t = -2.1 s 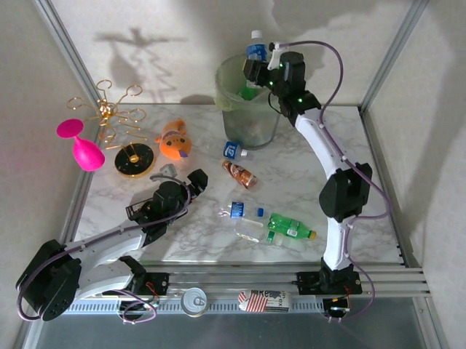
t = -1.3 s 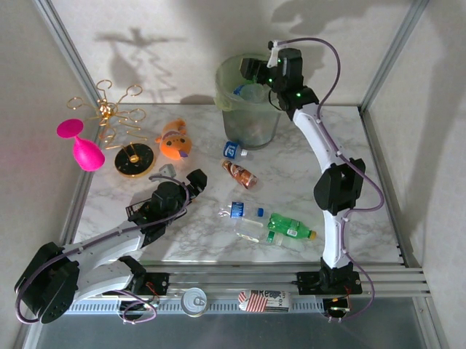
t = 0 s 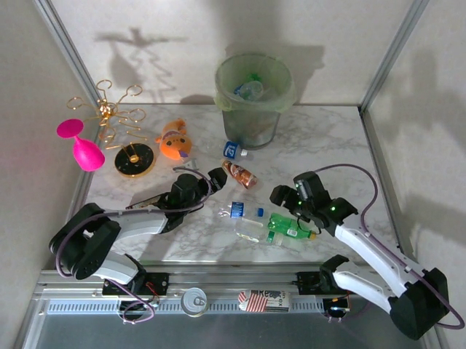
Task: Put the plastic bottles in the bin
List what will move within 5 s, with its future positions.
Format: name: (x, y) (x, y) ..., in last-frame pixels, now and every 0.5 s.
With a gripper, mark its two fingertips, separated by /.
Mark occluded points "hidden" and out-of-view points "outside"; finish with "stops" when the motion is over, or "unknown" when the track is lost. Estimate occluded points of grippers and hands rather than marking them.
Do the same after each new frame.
green bottle with yellow cap: (290, 228) (290, 228) (289, 228) (290, 220) (289, 214) (289, 208) (291, 198) (291, 162) (277, 92) (260, 88) (243, 85)
robot's left gripper: (205, 179)/(223, 171) (204, 178)/(222, 171) (202, 177)/(220, 170) (201, 178)/(219, 170) (201, 178)/(219, 170) (200, 179)/(219, 171) (201, 173)/(219, 165) (196, 169)/(213, 159) (190, 174)/(206, 164) (182, 182)/(199, 173) (172, 185)/(190, 175)
robot's right gripper: (275, 196)/(294, 207) (277, 214)/(294, 232) (277, 217)/(294, 238) (286, 208)/(300, 228) (282, 206)/(296, 223) (284, 205)/(294, 215) (284, 194)/(294, 203) (284, 162)/(294, 168) (268, 96)/(281, 99) (246, 66)/(259, 69) (235, 69)/(257, 72)

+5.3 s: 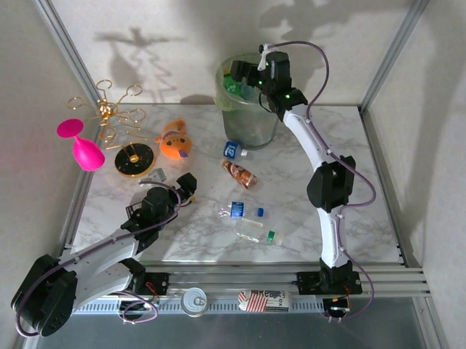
clear bottle with blue label and white cap: (224, 148) (224, 148) (224, 148) (224, 148) (224, 148) (224, 148) (223, 150) (219, 154) (212, 153) (206, 142) (213, 124)
brown coffee bottle: (240, 174) (240, 174) (240, 174) (240, 174) (240, 174) (240, 174) (240, 175) (236, 179) (232, 185) (233, 183) (236, 178)
robot's left gripper: (172, 185)/(189, 174) (180, 186)/(197, 175) (203, 165)/(219, 152) (210, 157)/(223, 140) (208, 155)/(219, 135) (211, 155)/(221, 135) (213, 152)/(219, 140) (207, 158)/(213, 147) (201, 148)/(207, 137) (191, 140)/(199, 129) (192, 113)/(199, 102)
robot's right gripper: (236, 65)/(259, 68) (248, 89)/(271, 91) (267, 142)/(288, 146) (272, 161)/(293, 167) (276, 163)/(297, 169) (278, 164)/(298, 170) (278, 164)/(299, 171) (279, 165)/(300, 171) (278, 164)/(299, 171) (275, 165)/(295, 172) (272, 166)/(292, 172)

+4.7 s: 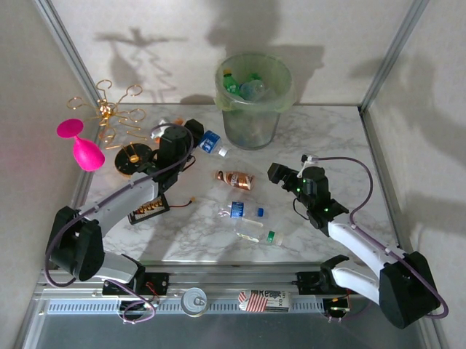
clear bottle with blue label and white cap: (204, 137) (219, 115) (235, 92) (250, 80) (265, 106) stops
clear bottle with green neck band: (257, 233) (257, 233) (257, 233) (257, 233) (257, 233) (257, 233) (257, 233) (257, 233) (257, 233) (252, 235) (246, 234)
robot's left gripper: (189, 134)/(196, 124) (201, 92)/(208, 81) (221, 64)/(229, 52) (233, 74)/(242, 60) (235, 75)/(250, 57) (221, 70)/(240, 56) (198, 128)/(216, 119) (188, 168)/(204, 156) (191, 167)/(206, 154) (191, 167)/(205, 154) (187, 165)/(201, 151)
robot's right gripper: (273, 166)/(293, 173) (273, 168)/(292, 174) (275, 168)/(295, 175) (277, 169)/(296, 175) (278, 170)/(297, 177) (276, 173)/(296, 180) (254, 191)/(277, 193) (241, 224)/(265, 216) (242, 236)/(265, 224) (242, 242)/(259, 230) (240, 240)/(252, 230)

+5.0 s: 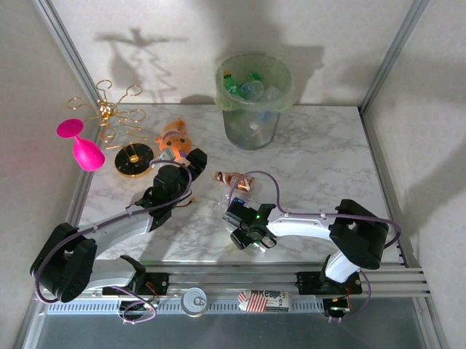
clear bottle with green neck band: (246, 234) (240, 230) (237, 185) (241, 133) (246, 81) (249, 72) (250, 94) stops
robot's left gripper: (187, 165)/(201, 151) (182, 164)/(196, 150) (169, 163)/(182, 148) (160, 165)/(175, 150) (156, 178)/(173, 165) (156, 182)/(173, 170) (166, 181)/(182, 171) (185, 182)/(202, 176) (212, 190)/(232, 189) (231, 187)/(252, 190) (233, 193)/(254, 199)
robot's right gripper: (240, 240)/(252, 230) (234, 235)/(246, 226) (229, 188)/(242, 181) (248, 102)/(262, 98) (245, 61)/(258, 61) (237, 66)/(250, 67) (237, 63)/(261, 65) (246, 96)/(272, 94) (262, 156)/(286, 158) (270, 159)/(293, 161) (274, 161)/(298, 165)

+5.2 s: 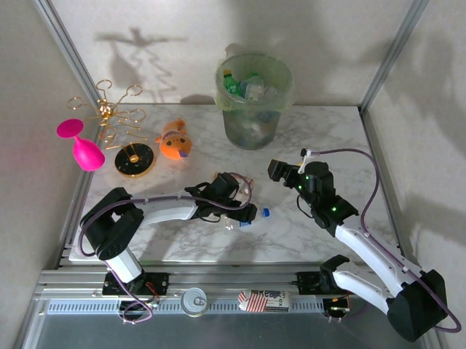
clear bottle with blue cap: (246, 217) (246, 216) (246, 210) (247, 193) (247, 160) (243, 111) (239, 66) (247, 68) stops
robot's left gripper: (232, 205)/(253, 212) (232, 214)/(252, 223) (238, 215)/(249, 221) (239, 203)/(250, 209) (240, 165)/(253, 169) (231, 94)/(245, 93) (233, 74)/(246, 75) (226, 74)/(252, 74) (219, 80)/(245, 80) (192, 117)/(216, 114) (170, 153)/(193, 146)
robot's right gripper: (274, 161)/(297, 165) (274, 161)/(298, 165) (275, 162)/(298, 166) (279, 164)/(303, 169) (281, 170)/(304, 175) (276, 170)/(298, 174) (278, 172)/(299, 176) (279, 172)/(300, 177) (271, 177)/(292, 181) (241, 170)/(263, 165) (220, 178)/(238, 164)

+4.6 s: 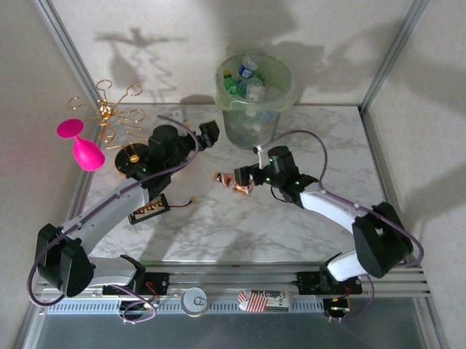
brown coffee bottle: (234, 182) (234, 182) (233, 183) (232, 183) (226, 172) (226, 134) (250, 85) (273, 54) hidden (270, 71) (271, 71)
robot's left gripper: (189, 125)/(213, 122) (169, 153)/(192, 146) (168, 158)/(190, 149) (169, 162)/(190, 153) (168, 163)/(189, 153) (169, 169)/(189, 160) (176, 177)/(196, 170) (176, 178)/(196, 171) (172, 179)/(192, 172) (169, 179)/(189, 172) (151, 168)/(175, 158)
robot's right gripper: (237, 171)/(258, 164) (221, 179)/(239, 164) (227, 190)/(242, 174) (231, 192)/(239, 181) (226, 191)/(234, 181) (216, 149)/(226, 140) (243, 92)/(257, 87) (265, 65)/(280, 64) (266, 70)/(280, 70) (261, 68)/(285, 68) (279, 89)/(308, 89)

